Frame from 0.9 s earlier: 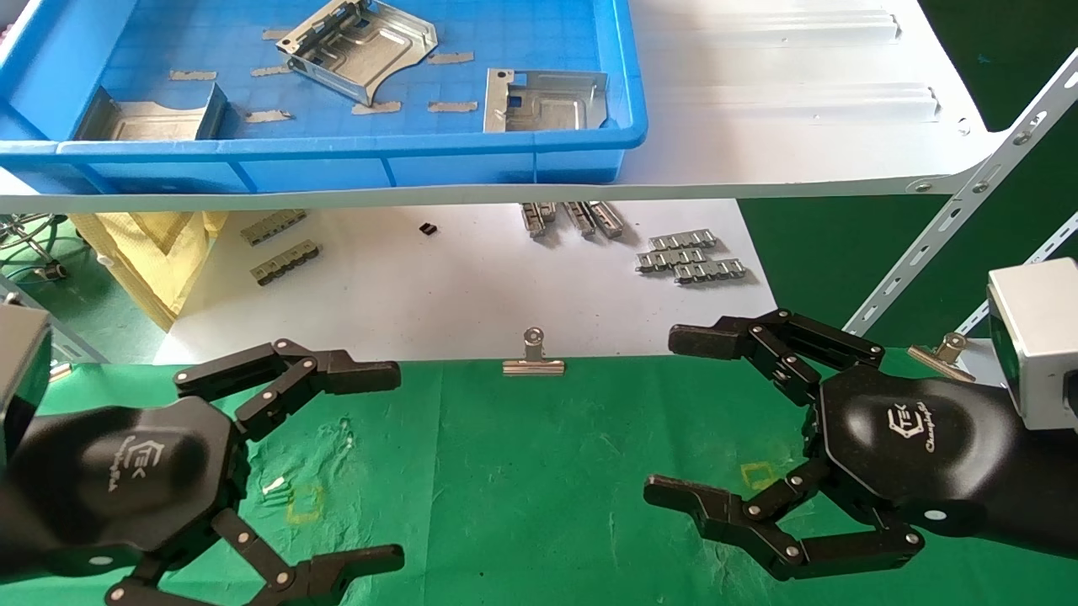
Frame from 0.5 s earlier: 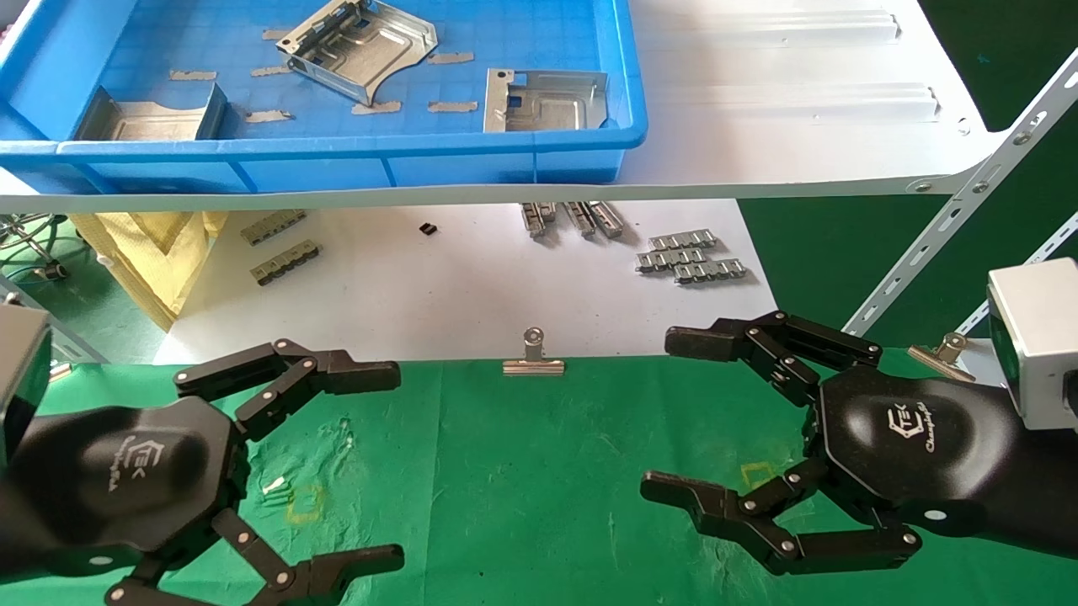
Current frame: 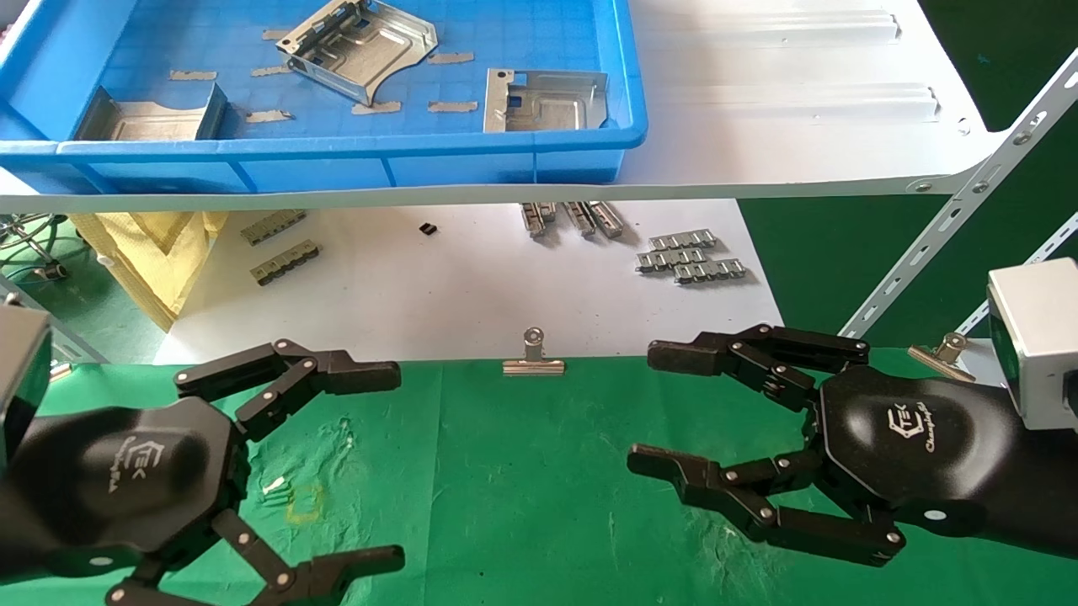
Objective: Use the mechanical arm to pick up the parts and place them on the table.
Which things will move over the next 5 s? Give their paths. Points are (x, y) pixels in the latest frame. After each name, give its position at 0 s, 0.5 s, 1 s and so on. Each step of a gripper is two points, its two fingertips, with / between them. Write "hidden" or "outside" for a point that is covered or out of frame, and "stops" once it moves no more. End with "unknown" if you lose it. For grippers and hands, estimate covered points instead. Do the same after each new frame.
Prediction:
silver sheet-metal bracket: (359, 47) (359, 47) (359, 47) (359, 47) (355, 43) (353, 19) (393, 131) (362, 336) (318, 476) (307, 504) (303, 508)
robot's left gripper: (400, 490)/(393, 346) (404, 110)/(357, 31) (364, 16)/outside (355, 22)/outside (342, 3)/outside outside (405, 3)/outside (370, 315)/(369, 300) (341, 443)/(343, 431) (329, 467)/(333, 454) (359, 417)/(358, 388)
robot's right gripper: (643, 460)/(655, 346) (632, 424)/(638, 372) (631, 402)/(633, 391) (631, 400)/(633, 393) (631, 404)/(633, 389) (633, 428)/(640, 369) (646, 465)/(657, 343) (656, 483)/(668, 334) stops

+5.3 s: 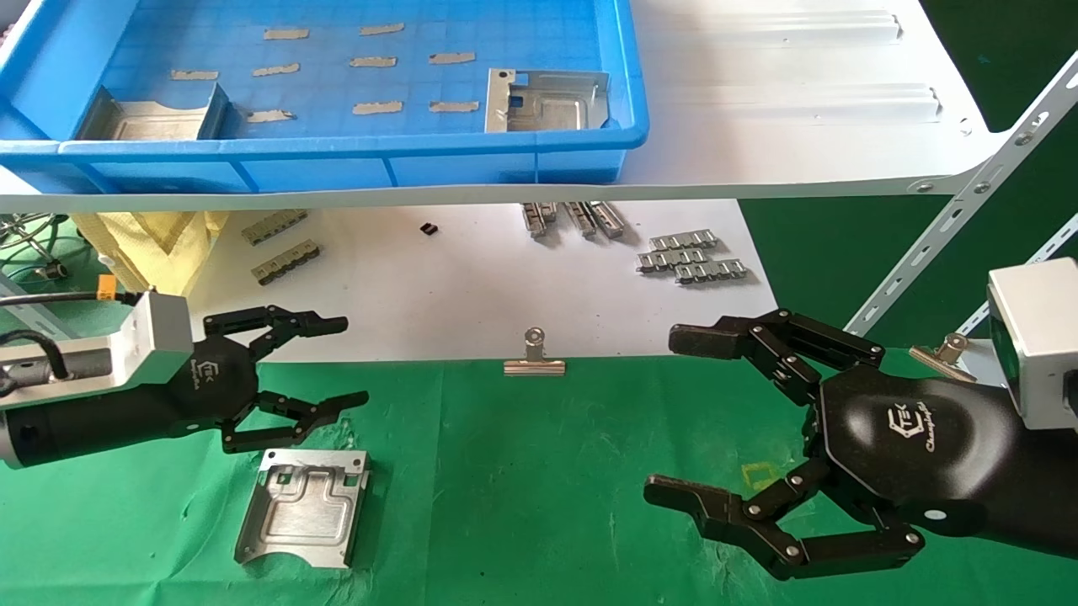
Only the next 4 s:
robot's left gripper: (364, 388)/(354, 342) (368, 401)/(350, 328) (381, 407)/(361, 320) (389, 423)/(372, 324) (395, 471)/(384, 348) (398, 543)/(395, 389) (398, 540)/(395, 387) stops

